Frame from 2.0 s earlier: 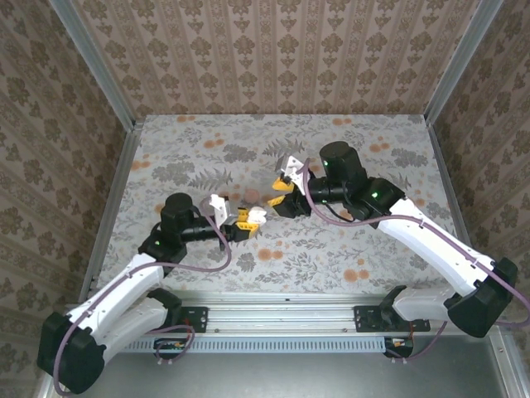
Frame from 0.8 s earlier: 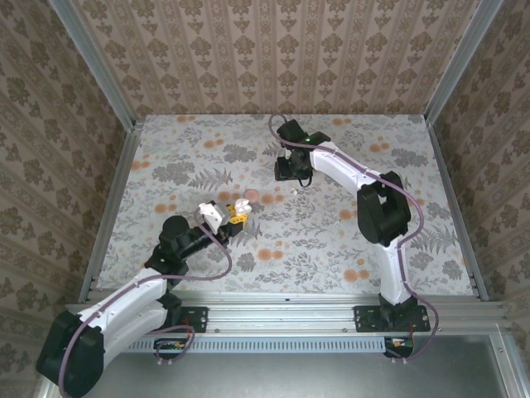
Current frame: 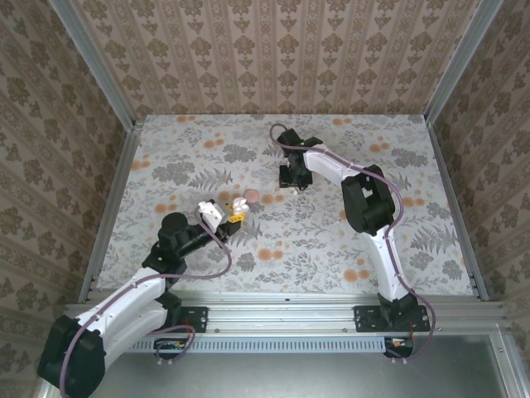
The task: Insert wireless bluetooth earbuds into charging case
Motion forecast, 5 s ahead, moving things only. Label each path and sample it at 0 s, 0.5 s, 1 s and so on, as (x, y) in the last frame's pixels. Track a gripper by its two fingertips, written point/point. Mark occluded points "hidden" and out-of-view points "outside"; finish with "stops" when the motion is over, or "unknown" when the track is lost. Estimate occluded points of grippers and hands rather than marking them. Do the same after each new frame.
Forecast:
white wireless earbud: (294, 192) (294, 193) (293, 198) (295, 203) (295, 204) (295, 204) (295, 204) (292, 204) (290, 204) (290, 206) (287, 209)
robot's right gripper: (285, 184)/(295, 184) (282, 187)/(289, 187) (282, 197)/(289, 196) (283, 194)/(293, 193) (293, 190)/(303, 192) (290, 196)/(301, 199) (288, 199)/(299, 202) (287, 199)/(295, 202) (288, 200)/(295, 202) (288, 202)/(292, 203) (286, 203)/(290, 204)

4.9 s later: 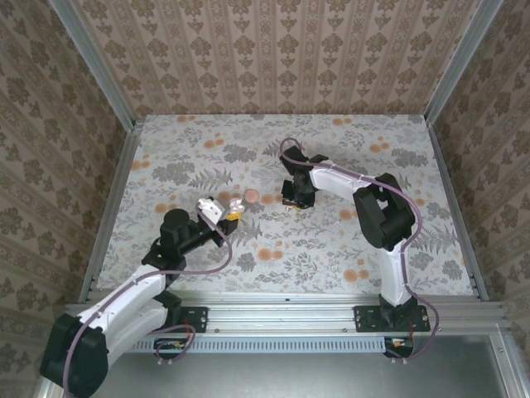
white earbud charging case: (236, 206) (242, 208) (251, 208) (250, 206) (250, 204) (250, 202) (250, 201) (250, 199) (250, 198) stops
robot's left gripper: (236, 208)/(240, 211) (243, 209)/(247, 212) (252, 211)/(255, 214) (254, 209)/(257, 213) (254, 207)/(257, 210) (254, 205)/(257, 208) (254, 203)/(257, 207) (255, 202)/(257, 206) (256, 201)/(259, 204) (254, 197)/(257, 200) (253, 195)/(256, 199)
robot's right gripper: (287, 203)/(291, 204) (281, 206)/(285, 207) (269, 203)/(272, 203) (256, 200)/(259, 199) (253, 199)/(257, 198) (255, 196)/(258, 195) (255, 194)/(258, 193) (255, 192)/(258, 191) (255, 187)/(259, 186) stops

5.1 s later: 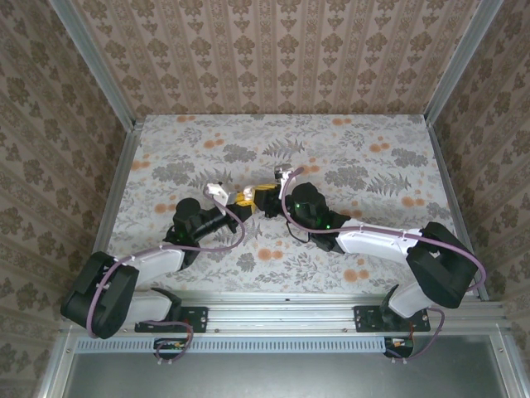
robot's right gripper: (253, 188)/(257, 186) (251, 191)/(257, 188) (256, 186)/(265, 182) (252, 199)/(260, 197) (247, 200)/(254, 200) (246, 201)/(253, 202) (247, 198)/(253, 198) (246, 196)/(252, 197) (245, 195)/(251, 196) (247, 198)/(255, 199) (248, 199)/(255, 199)

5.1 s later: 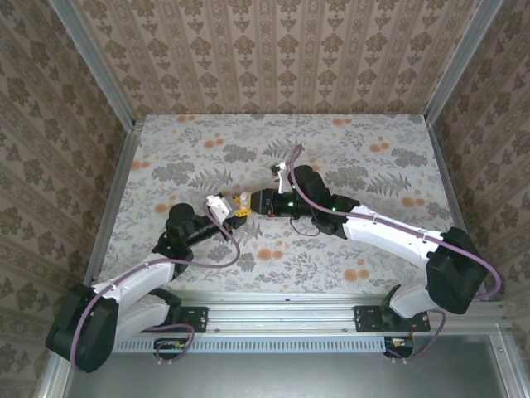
white earbud charging case: (245, 199) (245, 199) (245, 198) (245, 198) (246, 199) (247, 199) (250, 201) (255, 204) stops
robot's left gripper: (248, 202)/(251, 206) (248, 202)/(251, 206) (248, 201)/(251, 205) (248, 201)/(251, 205) (249, 201)/(252, 206) (249, 201)/(252, 206) (251, 202)/(254, 207) (258, 207)/(260, 211) stops
robot's right gripper: (247, 199)/(255, 199) (246, 197)/(253, 197) (245, 197)/(251, 197) (241, 195)/(248, 196) (241, 197)/(247, 197) (250, 193)/(256, 193) (280, 195)/(288, 195) (321, 210)/(331, 211) (339, 218)/(349, 220) (335, 219)/(343, 220) (336, 221)/(341, 222)

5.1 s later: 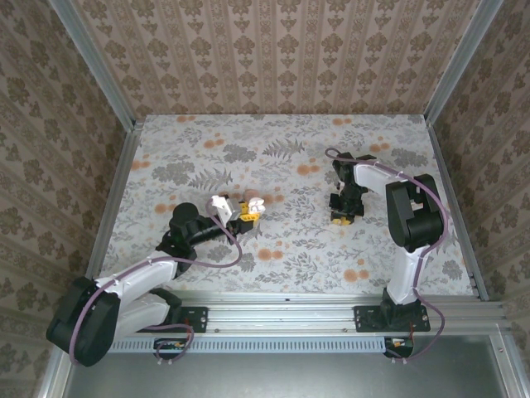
white earbud charging case: (256, 206) (256, 207) (259, 207) (265, 206) (265, 199) (266, 192) (265, 188) stops
white wireless earbud: (255, 208) (255, 209) (258, 210) (264, 208) (265, 201) (265, 195) (264, 191) stops
white wireless earbud: (338, 222) (338, 219) hidden hidden hidden (268, 186) (267, 184) (267, 182) hidden hidden hidden
robot's left gripper: (257, 208)/(260, 213) (258, 209)/(260, 213) (260, 210)/(262, 214) (269, 208)/(271, 212) (270, 199)/(272, 203) (270, 194)/(273, 198) (270, 191)/(272, 195) (269, 188)/(272, 192) stops
robot's right gripper: (336, 221)/(340, 222) (334, 215)/(339, 215) (323, 218)/(327, 218) (296, 191)/(300, 191) (278, 184)/(281, 183) (271, 184)/(274, 182) (268, 183)/(272, 181) (267, 181)/(271, 179) (267, 182)/(272, 179) (268, 182)/(275, 178) (270, 183)/(278, 178)

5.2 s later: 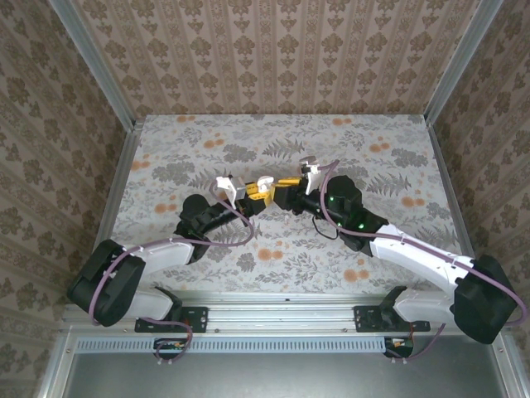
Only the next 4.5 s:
white earbud charging case: (264, 184) (258, 189) (253, 196) (247, 201) (241, 202) (236, 197) (234, 193) stops
white wireless earbud: (263, 187) (257, 192) (253, 198) (247, 203) (241, 204) (236, 199) (234, 195) stops
robot's left gripper: (268, 187)/(271, 191) (260, 187)/(263, 191) (254, 198)/(257, 201) (248, 203)/(251, 206) (242, 206)/(245, 209) (240, 200)/(243, 202) (236, 196)/(240, 198) stops
robot's right gripper: (271, 185)/(279, 180) (285, 191)/(294, 189) (306, 204)/(316, 204) (310, 214)/(320, 216) (320, 213)/(331, 215) (328, 213)/(340, 218) (323, 218)/(334, 224) (322, 219)/(332, 224) (319, 215)/(328, 219) (315, 211)/(323, 215)

